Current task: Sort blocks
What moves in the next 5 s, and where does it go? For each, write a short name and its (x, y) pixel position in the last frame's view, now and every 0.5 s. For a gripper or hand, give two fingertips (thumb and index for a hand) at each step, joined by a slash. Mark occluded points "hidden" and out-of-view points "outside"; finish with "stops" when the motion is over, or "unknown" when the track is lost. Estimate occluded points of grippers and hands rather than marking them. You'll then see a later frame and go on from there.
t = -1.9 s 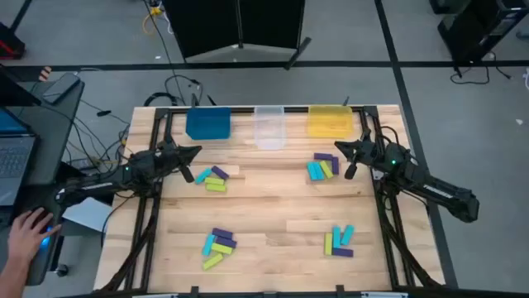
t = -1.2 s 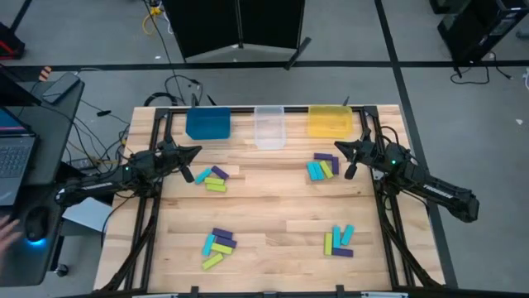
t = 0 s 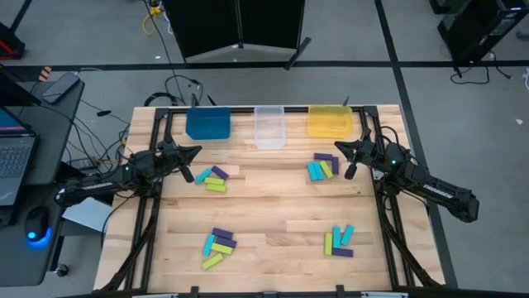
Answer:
robot's right gripper: (334, 144)/(335, 142) (334, 144)/(335, 142) (338, 138)/(339, 137) (335, 138)/(335, 137) (322, 148)/(322, 148) (311, 168)/(311, 168) (311, 168)/(311, 168) (307, 171)/(307, 171) (303, 174)/(306, 171) (305, 176)/(312, 171) (303, 177)/(311, 171)

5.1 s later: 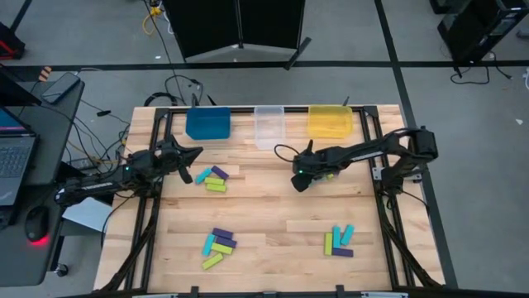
cyan block: hidden hidden (297, 171) hidden hidden hidden (266, 121) stops
hand on the right: outside outside outside outside outside (294, 272)/(294, 264) (294, 270)/(293, 262) (293, 268)/(292, 261) (300, 287)/(300, 279) outside outside
robot's left gripper: (203, 149)/(203, 150) (203, 149)/(203, 150) (203, 149)/(203, 150) (203, 149)/(203, 150) (203, 149)/(203, 150) (203, 149)/(203, 150) (203, 149)/(203, 150) (203, 149)/(203, 150) (203, 149)/(203, 150) (208, 156)/(208, 157) (216, 160)/(216, 160)
robot's right gripper: (303, 178)/(311, 172) (303, 179)/(308, 175) (290, 179)/(293, 175) (273, 143)/(275, 138) (269, 123)/(269, 118) (271, 125)/(270, 120) (267, 125)/(267, 120) (267, 125)/(267, 118) (274, 121)/(274, 117) (272, 141)/(272, 141) (287, 160)/(287, 160)

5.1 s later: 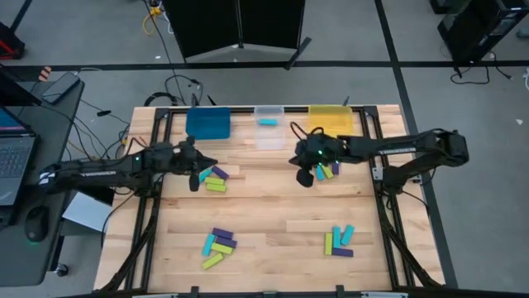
lime green block: (216, 188) (216, 188) (216, 188) (216, 188) (216, 189) (216, 190) (216, 194) (218, 194) (220, 195) (221, 196) (223, 197)
robot's left gripper: (219, 163)/(219, 163) (220, 174)/(220, 175) (216, 182)/(215, 185) (217, 186)/(216, 194) (216, 185)/(216, 194) (214, 188)/(214, 196) (214, 194)/(214, 201) (213, 191)/(215, 201) (214, 191)/(215, 200) (220, 187)/(221, 187) (223, 195)/(223, 201)
robot's right gripper: (290, 164)/(291, 163) (293, 173)/(293, 172) (292, 176)/(292, 175) (272, 187)/(272, 186) stops

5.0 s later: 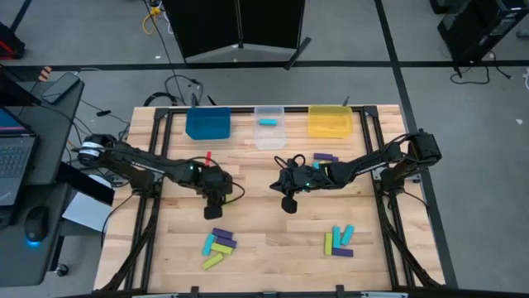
lime green block: (223, 197) (224, 198) (224, 198) hidden hidden hidden (201, 122) (201, 118) (200, 120) stops
robot's left gripper: (223, 195)/(223, 201) (225, 193)/(226, 204) (225, 196)/(225, 202) (225, 192)/(225, 197) (217, 157)/(219, 162) (204, 119)/(207, 123) (200, 120)/(204, 122) (199, 115)/(204, 116) (198, 119)/(203, 120) stops

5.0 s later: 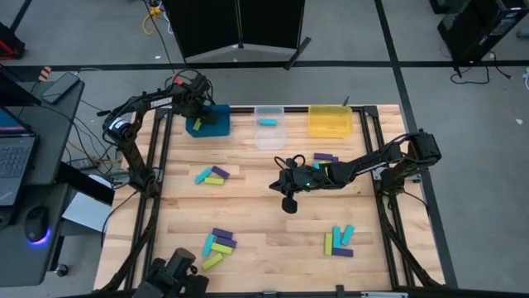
purple block: (222, 233) (222, 233) (222, 233) (222, 233) (222, 233) (222, 233) (221, 238) (222, 237) (231, 221) stops
robot's left gripper: (195, 117)/(204, 120) (209, 112)/(217, 118) (232, 158)/(233, 168) (226, 211)/(222, 222) (225, 226)/(223, 234) (225, 231)/(225, 231) (225, 236)/(225, 236) (220, 239)/(220, 239) (229, 226)/(229, 227) (237, 217)/(234, 222) (237, 210)/(230, 217)
robot's right gripper: (270, 188)/(270, 187) (272, 189)/(272, 187) (273, 190)/(273, 187) (273, 198)/(273, 195) (273, 201)/(274, 199) stops

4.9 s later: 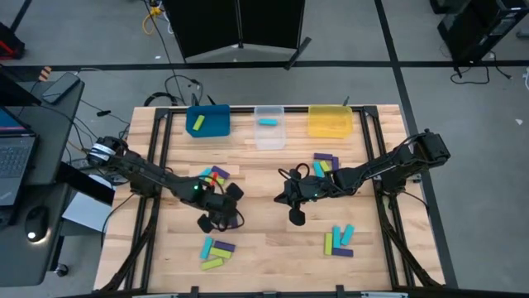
purple block: (232, 219) (232, 219) (236, 219) (239, 219) (239, 219) (241, 217) (244, 209) (252, 209) (260, 209) (266, 206) (269, 198)
robot's left gripper: (236, 209)/(229, 217) (236, 212)/(229, 218) (234, 212)/(230, 218) (235, 213)/(233, 220) (236, 213)/(234, 219) (237, 212)/(236, 218) (239, 206)/(238, 211) (248, 205)/(247, 211) (259, 212)/(257, 216) (261, 209)/(259, 213) (262, 208)/(260, 212)
robot's right gripper: (275, 202)/(275, 200) (275, 202)/(275, 200) (275, 202)/(275, 200) (275, 202)/(275, 200) (275, 202)/(275, 200) (276, 203)/(276, 201) (277, 206)/(277, 203) (274, 208)/(274, 201) (273, 217)/(271, 206) (271, 213)/(269, 204) (270, 210)/(269, 205)

